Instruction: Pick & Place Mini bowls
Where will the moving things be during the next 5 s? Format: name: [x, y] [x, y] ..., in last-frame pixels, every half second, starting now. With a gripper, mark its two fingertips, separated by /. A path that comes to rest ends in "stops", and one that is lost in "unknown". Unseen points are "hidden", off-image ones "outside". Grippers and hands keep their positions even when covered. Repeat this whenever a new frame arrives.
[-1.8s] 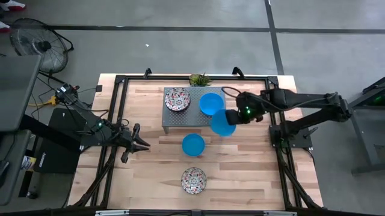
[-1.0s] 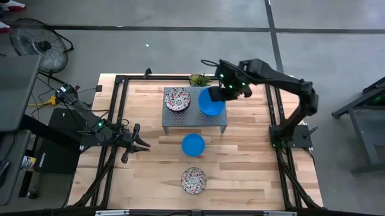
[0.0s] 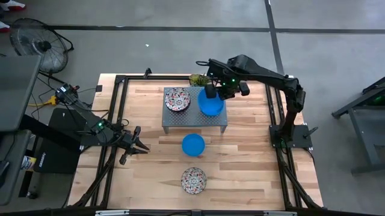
robot's right gripper: [222, 100]/[222, 100] [222, 105]/[222, 105] [221, 102]/[221, 102] [221, 100]/[227, 99] [228, 95]/[228, 95] [219, 101]/[219, 101] [218, 100]/[218, 100] [217, 100]/[217, 100] [213, 104]/[213, 104] [213, 118]/[213, 118] [212, 134]/[212, 134]

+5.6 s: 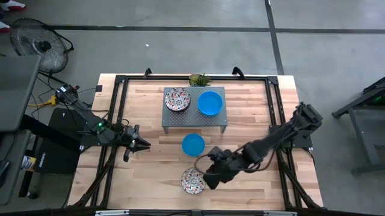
floral patterned mini bowl: [194, 181] [194, 181] [194, 181] [194, 181] [194, 181] [194, 181] [194, 181] [195, 181] [198, 158] [193, 127] [184, 100]
robot's right gripper: [207, 171]/[207, 171] [205, 179]/[205, 179] [203, 178]/[203, 178] [201, 180]/[201, 180] [205, 181]/[209, 180] [202, 183]/[208, 183] [204, 183]/[205, 183] [205, 183]/[206, 182] [209, 159]/[209, 159] [203, 116]/[203, 116] [188, 95]/[189, 95]

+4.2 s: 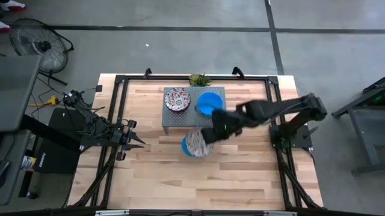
floral patterned mini bowl: [199, 143] [189, 116] [181, 94] [179, 90] [179, 92] [179, 94] [179, 96] stops
robot's right gripper: [209, 141]/[209, 141] [196, 102]/[196, 102] [187, 92]/[187, 92] [187, 87]/[187, 87] [188, 93]/[188, 93] [188, 96]/[188, 96] [189, 99]/[190, 99] [190, 101]/[191, 101] [187, 98]/[188, 98] [185, 96]/[190, 97] [190, 89]/[194, 90]

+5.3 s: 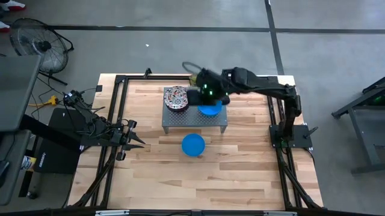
blue mini bowl: [193, 145] [193, 145] [193, 145] [193, 145] [193, 147] [193, 148] [191, 154] [196, 144] [200, 109] [206, 97] [209, 101]
robot's right gripper: [195, 103]/[198, 103] [198, 139]/[202, 139] [198, 150]/[206, 152] [199, 149]/[207, 151] [202, 149]/[205, 150] [203, 150]/[203, 150] [201, 155]/[201, 155] [208, 142]/[208, 142] [214, 109]/[214, 109] [218, 97]/[218, 97] [226, 101]/[226, 101]

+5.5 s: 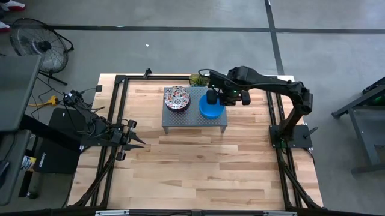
robot's right gripper: [223, 105]/[223, 105] [220, 102]/[224, 101] [233, 91]/[238, 89] [246, 103]/[249, 101] [236, 119]/[238, 117] [231, 129]/[231, 126] [241, 129]/[239, 125] [240, 130]/[238, 127] [244, 133]/[242, 130] stops

